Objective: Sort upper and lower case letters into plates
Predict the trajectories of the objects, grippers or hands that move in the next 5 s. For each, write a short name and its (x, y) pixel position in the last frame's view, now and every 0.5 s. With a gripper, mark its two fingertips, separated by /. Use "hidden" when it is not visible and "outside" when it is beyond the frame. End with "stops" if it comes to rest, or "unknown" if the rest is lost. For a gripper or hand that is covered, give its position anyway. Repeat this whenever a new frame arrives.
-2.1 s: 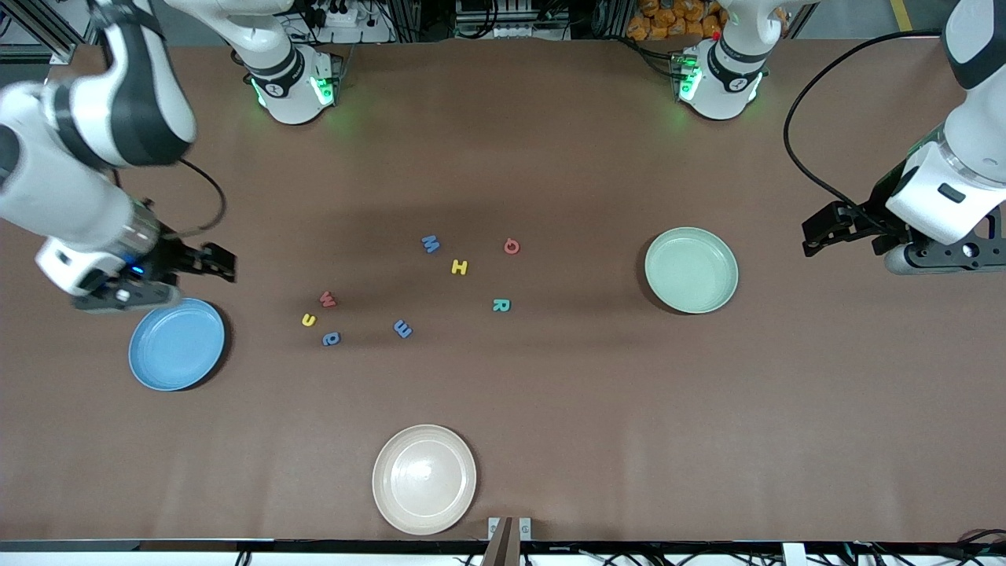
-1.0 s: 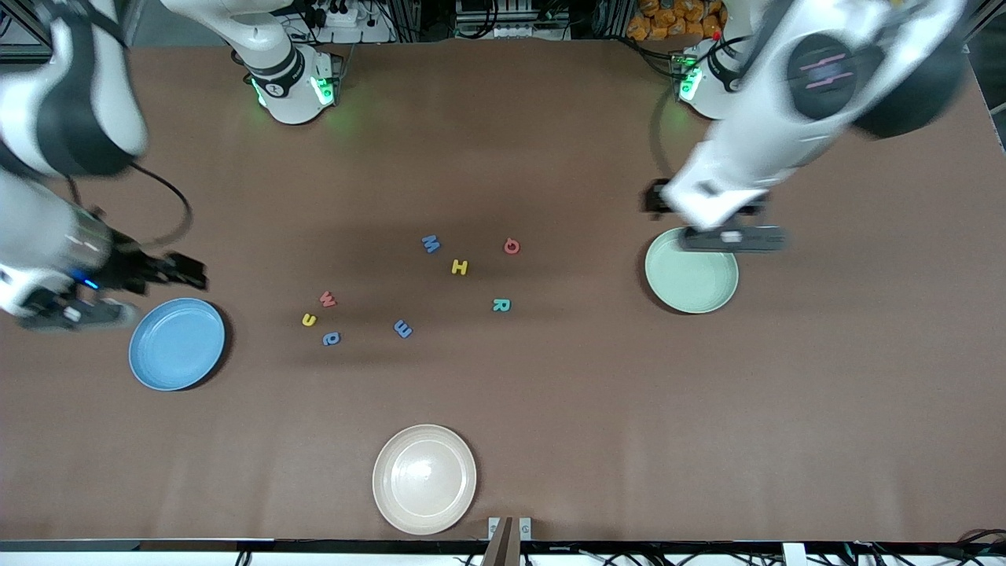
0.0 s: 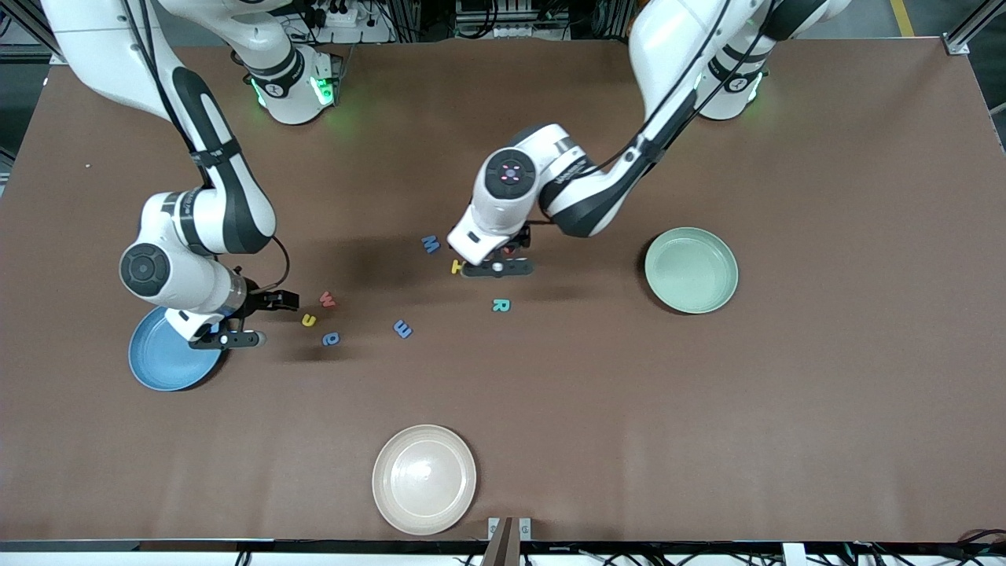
yellow lowercase letter u: (308, 319) hidden hidden hidden hidden hidden hidden hidden hidden (200, 335) (200, 335)
yellow uppercase letter H: (459, 267) hidden hidden hidden hidden hidden (500, 272) hidden hidden hidden hidden
robot's left gripper: (463, 250)/(506, 250) (437, 251)/(476, 260) (440, 269)/(477, 278) (438, 263)/(469, 271) (446, 263)/(466, 268) (450, 264)/(463, 268) (479, 267)/(493, 271) (566, 271)/(580, 277) (655, 283)/(669, 291) (678, 276)/(699, 290) (621, 262)/(661, 281)
robot's right gripper: (253, 309)/(294, 307) (270, 315)/(307, 325) (290, 315)/(325, 329) (289, 313)/(324, 326) (300, 320)/(314, 326) (276, 327)/(286, 330) (166, 333)/(178, 335) (162, 335)/(198, 340) (227, 338)/(267, 335) (310, 309)/(349, 295) (322, 299)/(358, 280)

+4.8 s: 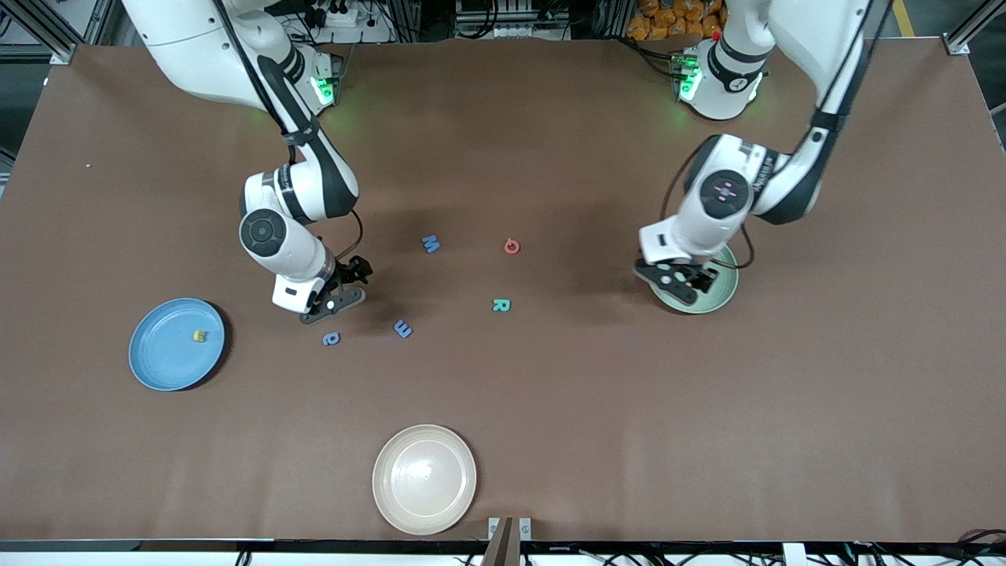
robot's left gripper: (652, 266)/(688, 288) (581, 258)/(624, 269) (538, 249)/(581, 251) (503, 246)/(545, 241) (489, 254)/(527, 246) (494, 255)/(532, 248) (496, 255)/(534, 249) (496, 256)/(532, 246) (497, 255)/(527, 246) (498, 254)/(523, 246) (502, 253)/(516, 248)
robot's right gripper: (327, 299)/(363, 281) (317, 304)/(353, 284) (308, 311)/(340, 294) (313, 311)/(326, 304) (236, 330)/(250, 322) (146, 338)/(173, 325) (205, 347)/(247, 328) (272, 342)/(312, 329) (312, 345)/(351, 338) (311, 345)/(350, 338) (319, 343)/(347, 339)

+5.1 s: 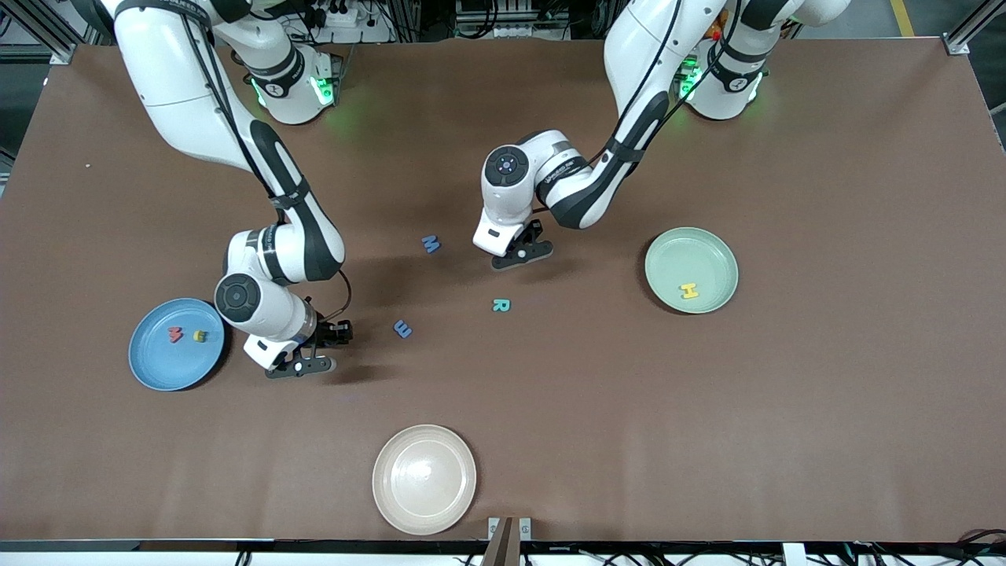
blue lowercase letter m: (402, 329) (402, 329) (402, 329) (402, 329) (402, 329) (402, 329) (402, 329) hidden hidden hidden (190, 338)
robot's left gripper: (502, 253)/(516, 248) (532, 272)/(547, 268) (610, 281)/(628, 281) (665, 271)/(682, 274) (654, 259)/(690, 265) (549, 255)/(592, 260) (506, 278)/(547, 287) (474, 304)/(513, 321) (468, 301)/(506, 317) (490, 319)/(529, 319) (486, 311)/(521, 306)
robot's right gripper: (322, 343)/(346, 340) (308, 349)/(324, 346) (195, 346)/(213, 340) (198, 349)/(241, 335) (299, 341)/(342, 329) (355, 339)/(394, 323) (379, 340)/(417, 324) (393, 338)/(404, 333) (382, 344)/(393, 339) (266, 358)/(279, 354) (163, 344)/(181, 337)

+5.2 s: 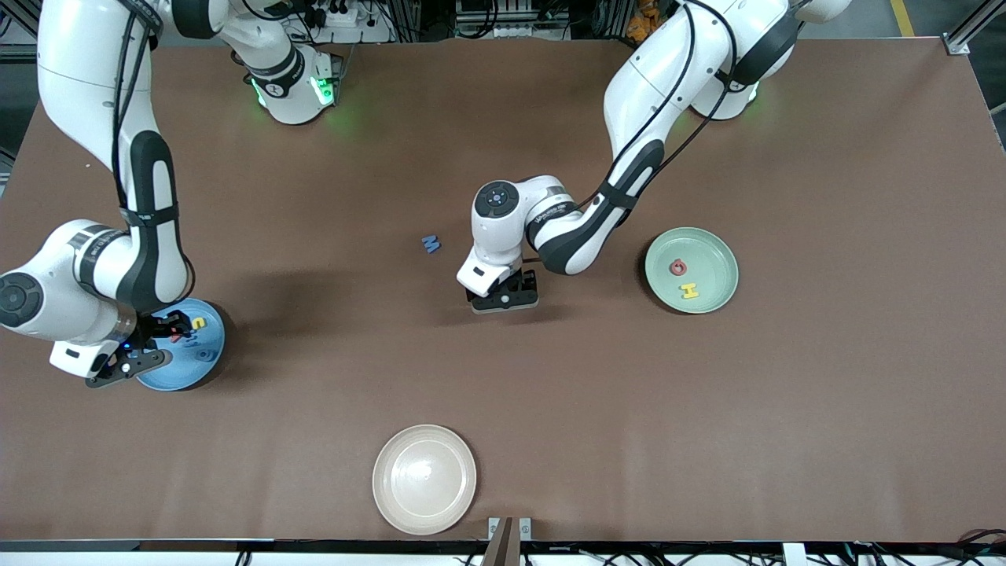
robot's left gripper: (483, 305)/(517, 301) (486, 307)/(516, 304) (491, 310)/(513, 307) (494, 310)/(510, 308) (512, 317)/(528, 314) (588, 315)/(606, 314) (670, 273)/(689, 275) (677, 258)/(714, 264) (596, 251)/(639, 255) (492, 254)/(534, 250) (444, 262)/(478, 242)
robot's right gripper: (156, 345)/(186, 334) (148, 347)/(193, 333) (144, 337)/(188, 325) (157, 339)/(202, 334) (144, 339)/(190, 334) (160, 335)/(205, 329) (159, 322)/(206, 317) (163, 295)/(212, 289) (150, 283)/(201, 276) (122, 259)/(176, 255) (90, 234)/(148, 235)

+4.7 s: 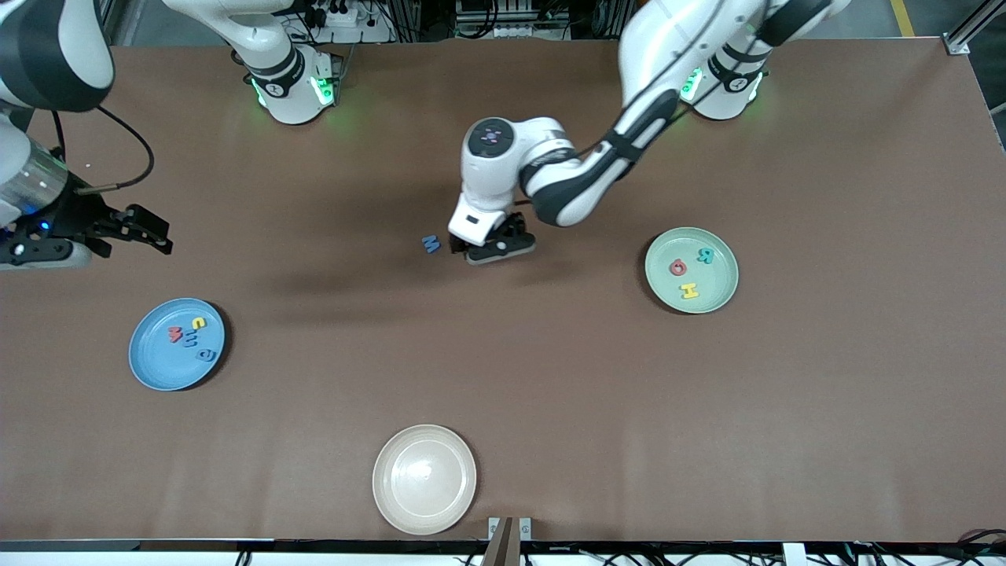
robot's left gripper: (467, 256)/(506, 246) (438, 261)/(469, 239) (423, 239)/(456, 225) (420, 239)/(451, 232) (430, 251)/(464, 264) (424, 254)/(448, 282) (408, 235)/(426, 267) (417, 237)/(430, 268) (418, 228)/(430, 258) (422, 230)/(435, 259) (424, 237)/(433, 257)
robot's right gripper: (112, 253)/(168, 250) (85, 223)/(144, 224) (76, 207)/(138, 206) (68, 204)/(132, 202) stops

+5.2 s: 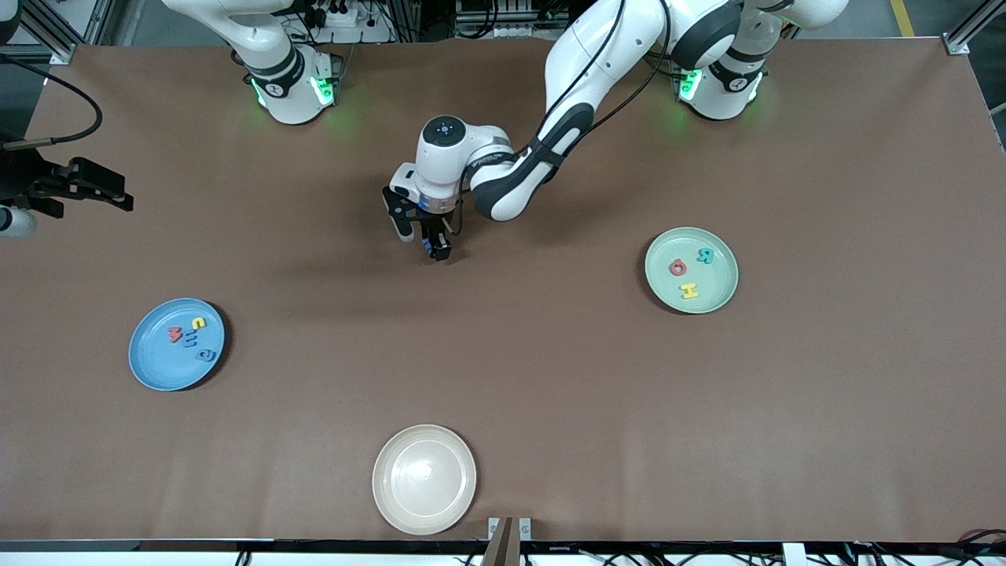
blue uppercase letter M: (431, 244) (432, 246) (445, 249) (475, 256) (494, 259) hidden hidden hidden (698, 269) stops
robot's left gripper: (424, 239)/(433, 256) (424, 241)/(431, 255) (437, 251)/(444, 265) (472, 251)/(481, 265) (571, 276)/(583, 290) (660, 271)/(674, 284) (700, 260)/(715, 273) (693, 261)/(721, 285) (719, 278)/(762, 303) (760, 297)/(815, 313) (820, 298)/(885, 305)

